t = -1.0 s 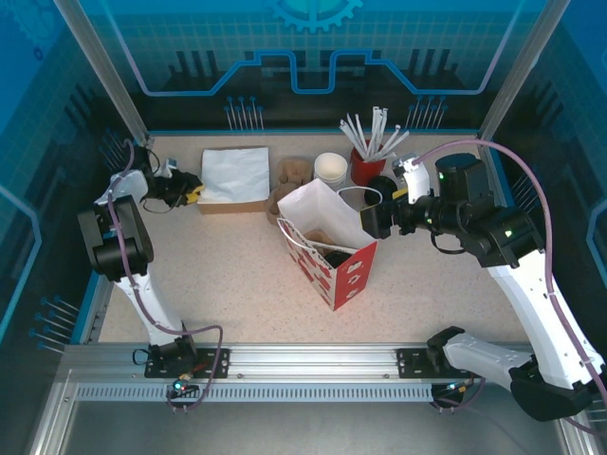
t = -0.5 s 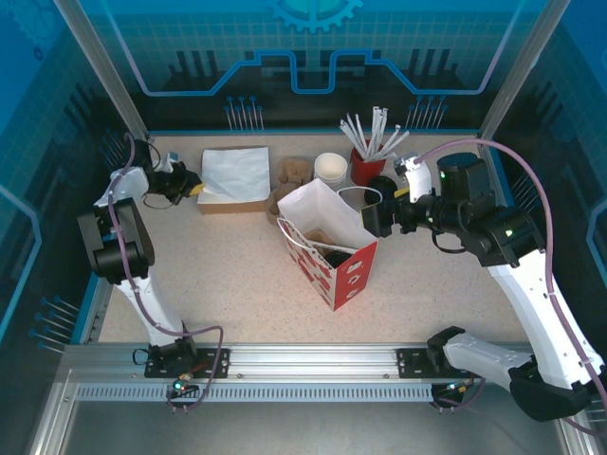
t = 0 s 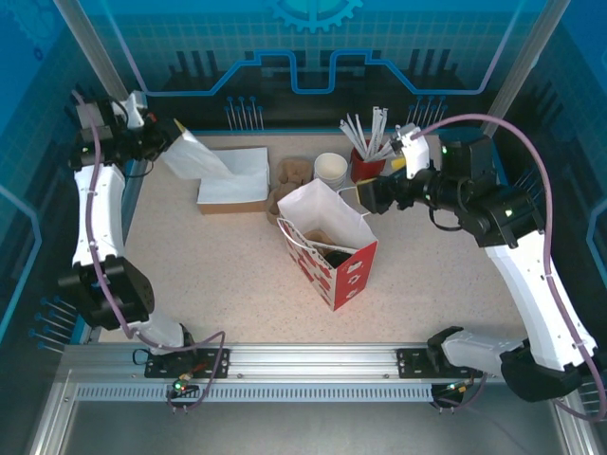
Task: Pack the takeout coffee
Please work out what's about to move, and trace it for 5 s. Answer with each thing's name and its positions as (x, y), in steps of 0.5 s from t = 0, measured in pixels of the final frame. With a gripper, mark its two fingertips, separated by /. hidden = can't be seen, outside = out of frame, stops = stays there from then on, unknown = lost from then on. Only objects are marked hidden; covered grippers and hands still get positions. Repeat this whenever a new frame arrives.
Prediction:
white paper napkin: (195, 159) (229, 135) (236, 131) (238, 133) (265, 143) (293, 161) (320, 200) (329, 219) (322, 229) (323, 235) (323, 237)
robot's left gripper: (183, 130)/(183, 130) (202, 97)/(202, 97) (222, 99)/(222, 99) (226, 98)/(226, 98) (220, 98)/(227, 94) (190, 124)/(210, 125) (187, 153)/(212, 151) (189, 157)/(214, 154) (190, 159)/(215, 156) (190, 160)/(215, 157) (193, 167)/(219, 163)
robot's right gripper: (360, 185)/(392, 166) (313, 168)/(338, 132) (265, 163)/(285, 120) (256, 156)/(269, 127) (269, 144)/(270, 143) (340, 163)/(341, 162) (349, 197)/(349, 196) (338, 220)/(339, 220) (322, 229)/(323, 228) (318, 243)/(321, 240) (316, 237)/(332, 220)

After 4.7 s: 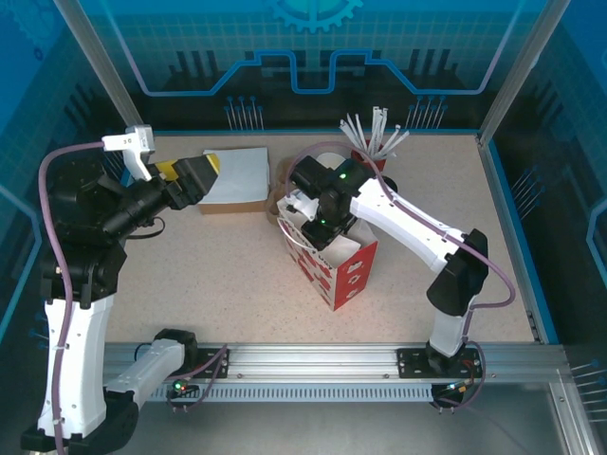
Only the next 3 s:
robot's left gripper: (191, 160)/(216, 157) (192, 176)/(219, 170) (180, 207)/(211, 195) (173, 232)/(205, 218) (173, 241)/(205, 228) (179, 229)/(212, 220) (192, 217)/(224, 215)
robot's right gripper: (315, 245)/(323, 237) (326, 229)/(346, 210) (371, 217)/(400, 203) (389, 223)/(421, 216) (398, 231)/(432, 228) (398, 214)/(431, 212) (395, 215)/(427, 212)

